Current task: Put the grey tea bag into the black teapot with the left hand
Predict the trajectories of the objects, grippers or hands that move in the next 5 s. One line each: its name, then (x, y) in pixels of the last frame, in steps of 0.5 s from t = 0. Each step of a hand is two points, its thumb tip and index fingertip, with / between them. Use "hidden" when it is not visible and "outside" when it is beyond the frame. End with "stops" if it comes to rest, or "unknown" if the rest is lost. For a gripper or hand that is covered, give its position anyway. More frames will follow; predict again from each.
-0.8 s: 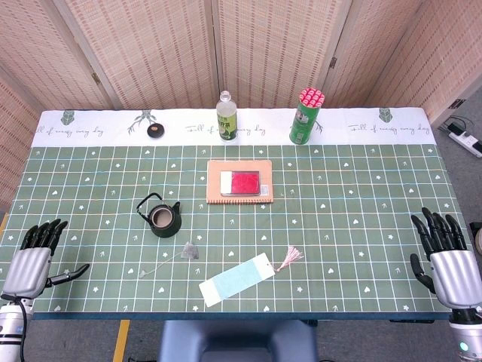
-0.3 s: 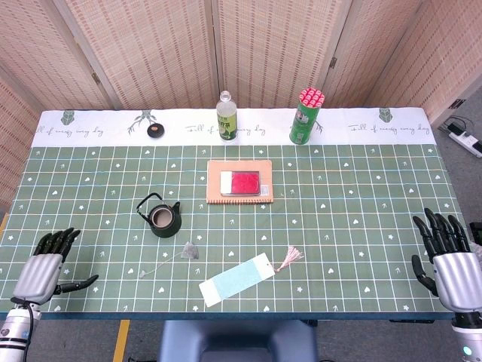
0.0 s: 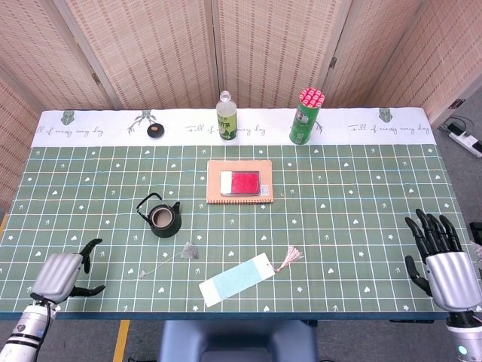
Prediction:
grey tea bag: (189, 252) (189, 252) (189, 252) (189, 252) (189, 252) (189, 252) (189, 252) (189, 252) (189, 252) (189, 252) (171, 239)
left robot hand: (105, 287)/(102, 241) (114, 283)/(109, 259) (129, 278)/(124, 269) (141, 276)/(136, 270) (144, 278)/(141, 268) (145, 280)/(144, 269) (146, 278)/(143, 271) (143, 276)/(141, 271) (142, 270)/(140, 266) (143, 238)/(140, 234) (151, 209)/(149, 204)
right robot hand: (408, 256)/(407, 219) (406, 257)/(403, 219) (406, 258)/(404, 219) (408, 259)/(407, 220) (408, 260)/(407, 221) (408, 260)/(407, 221) (410, 260)/(409, 220) (409, 259)/(409, 220) (408, 258)/(408, 219) (412, 256)/(413, 217) (421, 251)/(423, 211)

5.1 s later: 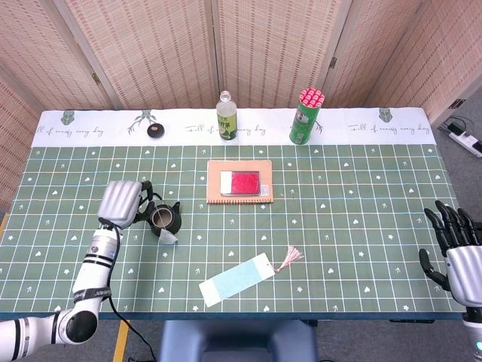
grey tea bag: (167, 237) (178, 201) (163, 207) (168, 210) (149, 207) (148, 207) (152, 207) (158, 213) (162, 219) stops
left robot hand: (153, 203)/(151, 198) (156, 185)/(154, 180) (150, 182)/(148, 177) (140, 189)/(138, 185) (124, 194)/(122, 189) (135, 213)/(133, 208) (147, 232)/(146, 226) (153, 245)/(151, 240) (148, 251)/(150, 247) (141, 266)/(144, 222) (95, 268)/(91, 215)

